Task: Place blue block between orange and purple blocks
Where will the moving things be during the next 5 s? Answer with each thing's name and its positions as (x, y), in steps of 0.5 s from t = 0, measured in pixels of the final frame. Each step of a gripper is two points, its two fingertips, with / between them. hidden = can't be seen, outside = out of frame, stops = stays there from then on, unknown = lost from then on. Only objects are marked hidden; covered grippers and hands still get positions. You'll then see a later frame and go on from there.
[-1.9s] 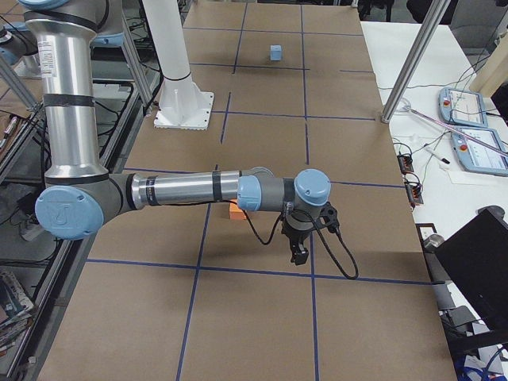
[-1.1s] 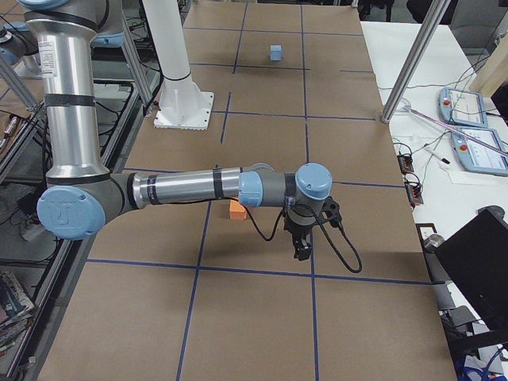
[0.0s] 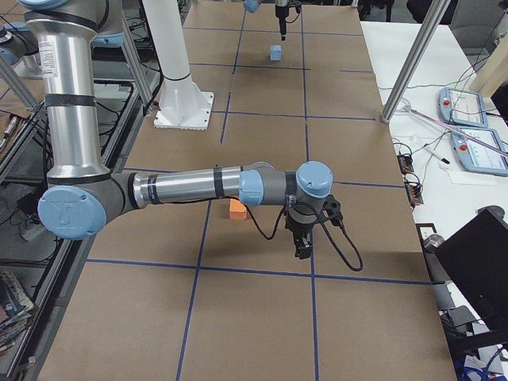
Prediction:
light blue block: (275, 52) (275, 52) (276, 53) (279, 66) (283, 79) (285, 91) (280, 100) (275, 108) stops
robot's left gripper: (279, 37)/(280, 44) (274, 46)/(275, 54) (272, 54)/(272, 62) (273, 57)/(273, 62) (285, 66)/(286, 71) (282, 93)/(283, 99) (272, 107)/(272, 114) (279, 93)/(281, 103) (293, 50)/(292, 60) (298, 18)/(295, 27) (289, 2)/(285, 9)
robot's right gripper: (289, 229)/(298, 255) (288, 229)/(298, 255) (288, 230)/(297, 255) (288, 230)/(297, 255) (288, 230)/(297, 255) (288, 230)/(297, 255) (288, 230)/(297, 255) (288, 229)/(297, 255) (294, 208)/(303, 233) (304, 157)/(309, 179) (289, 115)/(292, 131)

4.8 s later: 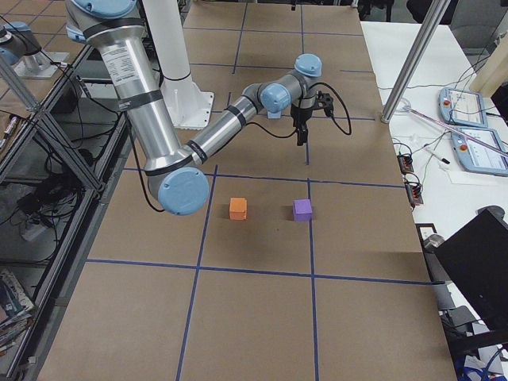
light blue block: (274, 110) (274, 110) (274, 110) (274, 110) (274, 110) (278, 123) (284, 146) (287, 170) (273, 203) (273, 206) (272, 209)
robot's left gripper: (293, 7)/(290, 15) (284, 0)/(282, 6) stops
robot's right gripper: (296, 129)/(300, 146) (283, 99)/(284, 113) (277, 97)/(278, 108) (275, 101)/(276, 112) (274, 106)/(275, 117) (280, 108)/(281, 114) (290, 128)/(291, 136) (287, 168)/(289, 177) (273, 199)/(274, 209) (273, 209)/(273, 219) (273, 201)/(274, 216)

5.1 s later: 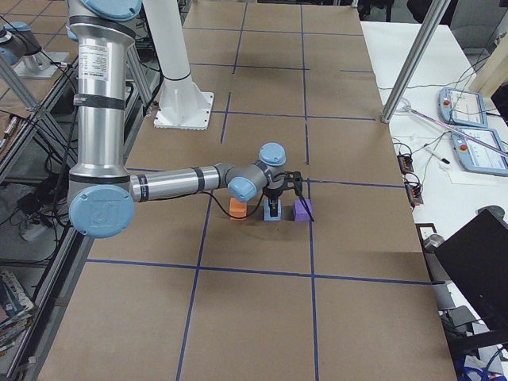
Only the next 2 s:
robot's left gripper: outside/(282, 5) outside/(282, 5) (282, 0)/(280, 6) outside/(272, 4) outside/(271, 3)
robot's right gripper: (273, 198)/(274, 215) (280, 203)/(284, 224) (280, 225)/(287, 250) (275, 228)/(279, 255) (275, 227)/(280, 254)

